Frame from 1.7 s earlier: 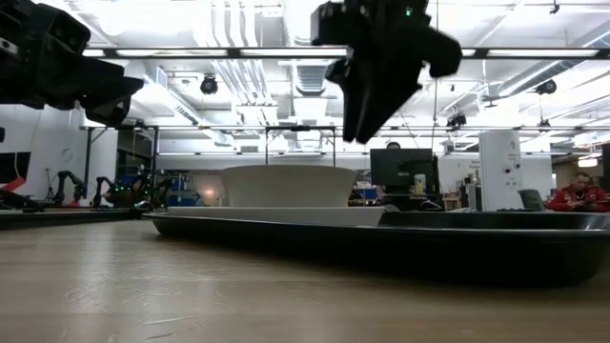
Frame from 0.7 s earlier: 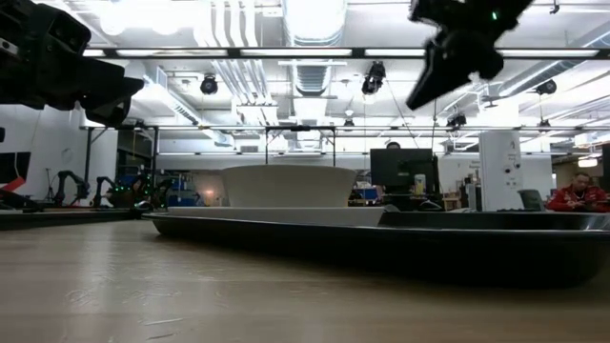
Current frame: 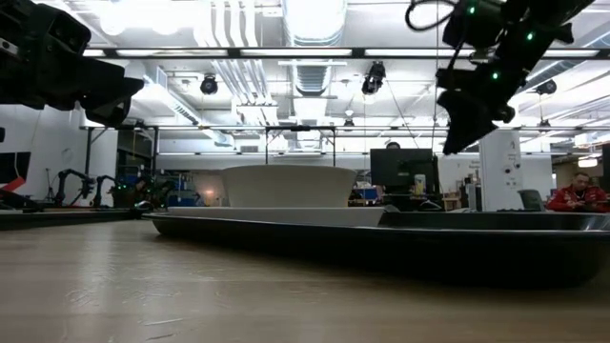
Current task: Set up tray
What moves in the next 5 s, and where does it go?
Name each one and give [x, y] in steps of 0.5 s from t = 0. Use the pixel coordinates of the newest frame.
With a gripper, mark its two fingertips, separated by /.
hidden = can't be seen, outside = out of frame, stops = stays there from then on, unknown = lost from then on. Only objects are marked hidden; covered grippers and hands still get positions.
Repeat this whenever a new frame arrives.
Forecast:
gray cloth napkin: hidden hidden hidden hidden hidden hidden hidden hidden hidden [429, 198] [418, 176]
robot's right gripper: [446, 153]/[452, 152] [452, 170]/[463, 169] [445, 179]/[461, 181] [458, 196]/[476, 201] [453, 219]/[469, 224] [451, 227]/[462, 230] [466, 231]/[467, 231] [465, 228]/[465, 228] [464, 223]/[464, 223] [442, 177]/[442, 177] [429, 120]/[429, 120]

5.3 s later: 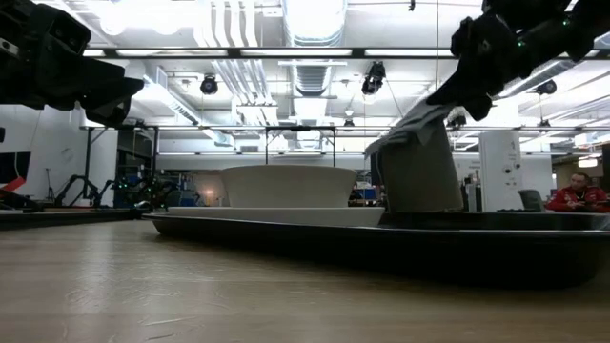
gray cloth napkin: [417, 164] [409, 138] [400, 113] [392, 97] [380, 104] [369, 127] [404, 98] [403, 91] [380, 101] [362, 112] [363, 126]
robot's right gripper: [427, 104]/[427, 105] [423, 60]/[423, 60] [424, 25]/[424, 25] [412, 13]/[412, 13] [398, 2]/[398, 2] [400, 66]/[399, 66] [439, 14]/[439, 14] outside outside outside outside

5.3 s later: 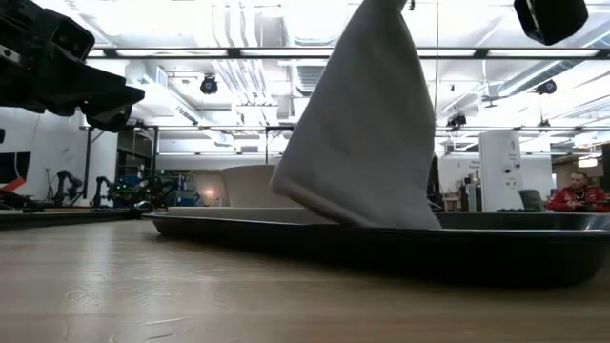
gray cloth napkin: [364, 135] [364, 139] [364, 133] [369, 117] [380, 98] [390, 79] [372, 79] [334, 91] [421, 133] [443, 149] [461, 161]
robot's left gripper: [139, 99]/[123, 91] [139, 99]/[123, 91] [139, 99]/[123, 91] [139, 99]/[123, 91] [139, 99]/[123, 91] [139, 101]/[123, 93] [139, 109]/[124, 102] stops
robot's right gripper: outside outside [402, 13]/[401, 12] outside outside outside outside outside outside [468, 74]/[468, 74] [485, 105]/[485, 105]

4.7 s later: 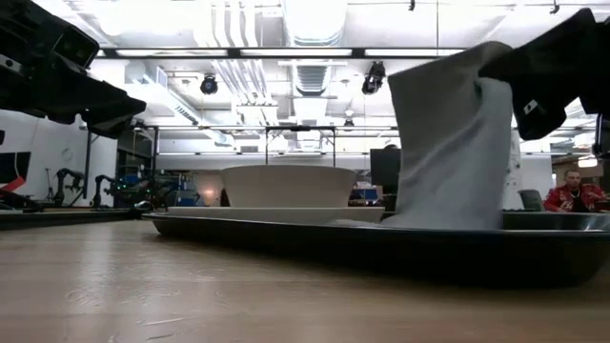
gray cloth napkin: [452, 152] [467, 167] [473, 171] [473, 172] [478, 181] [487, 212] [491, 225] stops
robot's right gripper: [475, 83]/[475, 83] [488, 115]/[488, 115] [490, 125]/[491, 123] [488, 125]/[489, 123] [483, 129]/[493, 119] [477, 129]/[499, 112] [454, 92]/[461, 89] [453, 88]/[453, 101] [475, 47]/[484, 66] outside/[511, 18] outside

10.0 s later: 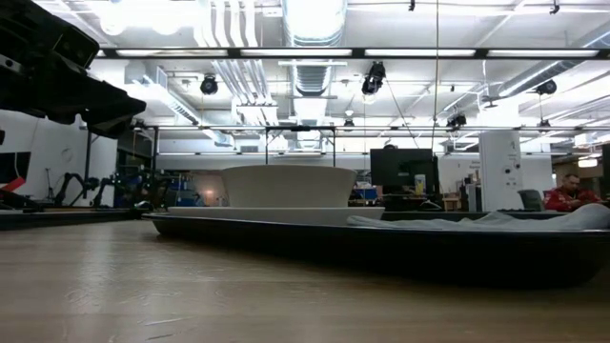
metal fork: hidden hidden hidden hidden hidden hidden [577, 132] [535, 78] [518, 87] [462, 102] [415, 115]
robot's right gripper: outside outside outside outside outside outside outside [608, 114]/[607, 115] [473, 69]/[473, 70] [414, 84]/[415, 85] [392, 106]/[393, 107]

